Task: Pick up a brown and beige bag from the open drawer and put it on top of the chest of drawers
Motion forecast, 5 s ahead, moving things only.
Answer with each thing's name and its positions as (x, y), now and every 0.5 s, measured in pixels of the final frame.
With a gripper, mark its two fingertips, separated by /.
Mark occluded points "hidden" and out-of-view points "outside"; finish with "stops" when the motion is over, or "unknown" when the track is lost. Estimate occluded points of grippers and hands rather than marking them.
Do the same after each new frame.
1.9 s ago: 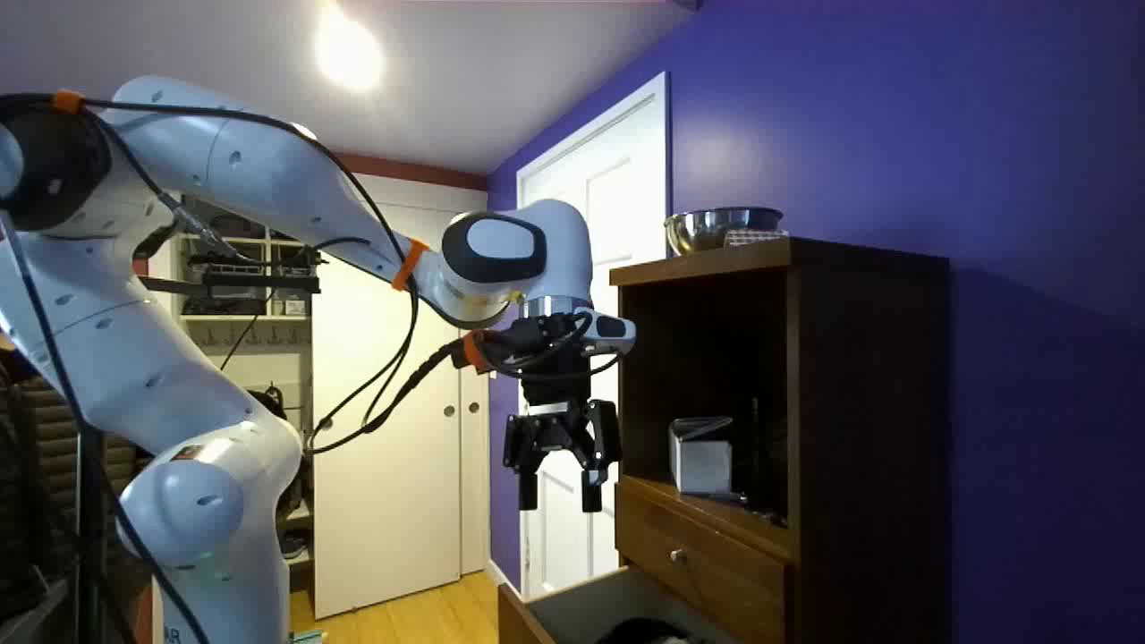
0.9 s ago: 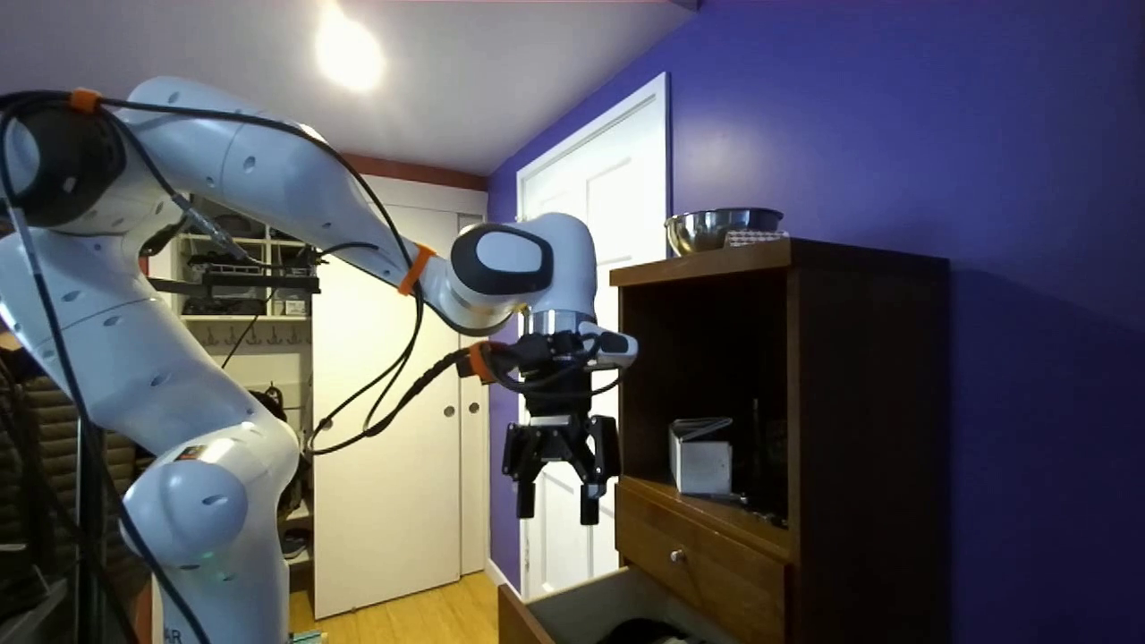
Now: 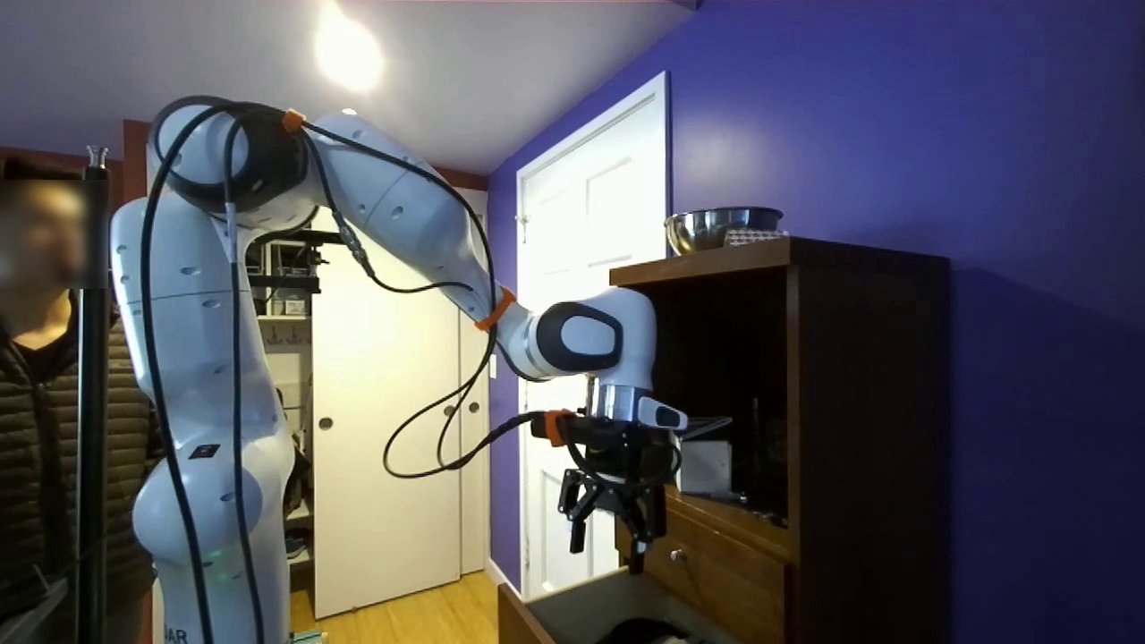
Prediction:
dark bag with blue carabiner: (648, 640) (648, 640) hidden hidden hidden hidden hidden hidden (608, 642) (598, 633) (580, 608)
gripper: (635, 572)/(580, 554) (633, 601)/(588, 563) outside/(584, 612) outside/(597, 630) outside outside outside outside (607, 638)/(604, 632) (576, 622)/(573, 615) (558, 589)/(555, 582)

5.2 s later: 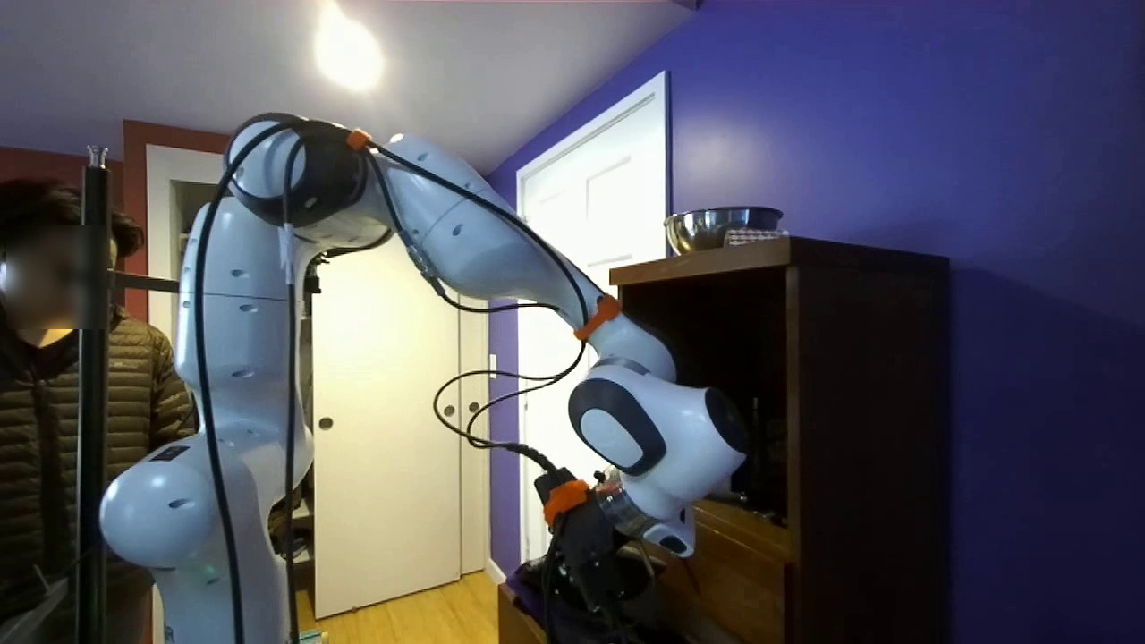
dark bag with blue carabiner: (572, 598) (582, 574) (623, 580) (641, 581) (630, 535) (607, 487) (575, 464) (592, 429) (642, 387) (705, 337) (746, 239)
gripper: (548, 570)/(546, 564) (548, 541)/(545, 535) (581, 556)/(577, 550) (590, 576)/(585, 571) (595, 540)/(590, 535) (530, 495)/(526, 491) (490, 486)/(486, 482) (508, 476)/(503, 471) (553, 413)/(547, 409) (641, 374)/(636, 372) (687, 291)/(682, 291)

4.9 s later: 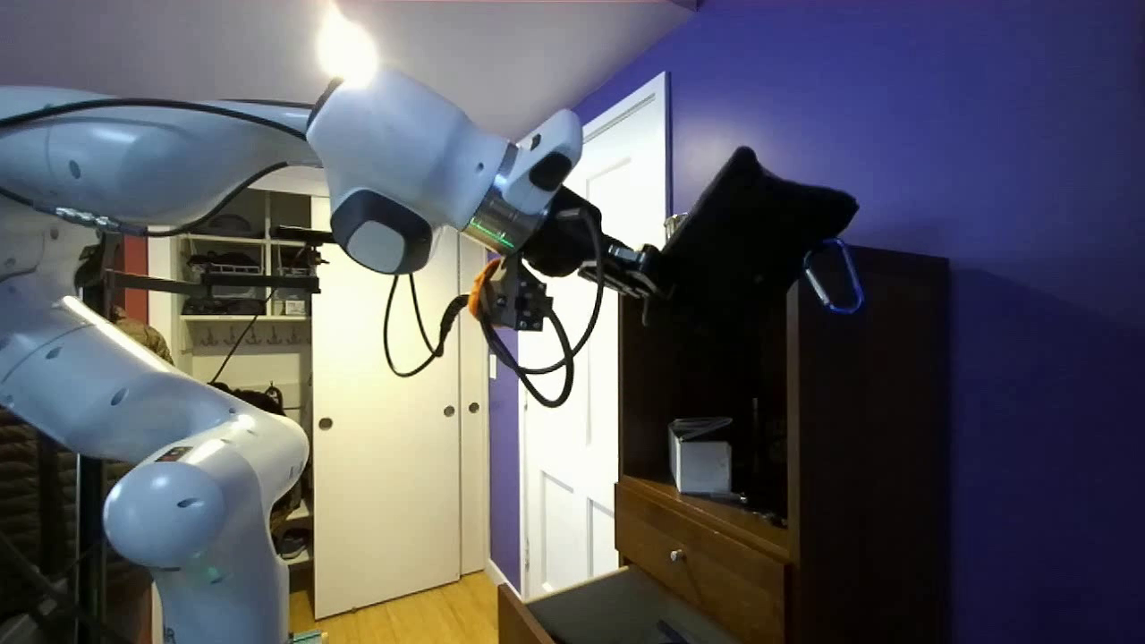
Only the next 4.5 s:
dark bag with blue carabiner: (746, 250) (748, 163) (727, 176) (713, 121) (725, 127) (743, 152) (761, 177) (764, 192) (765, 205) (766, 216)
gripper: (683, 304)/(678, 304) (698, 235)/(694, 237) (683, 252)/(679, 252) (664, 167)/(660, 168) (673, 170)/(669, 170) (687, 212)/(684, 212) (712, 216)/(708, 215) (694, 227)/(691, 226) (693, 236)/(690, 235) (719, 219)/(700, 218)

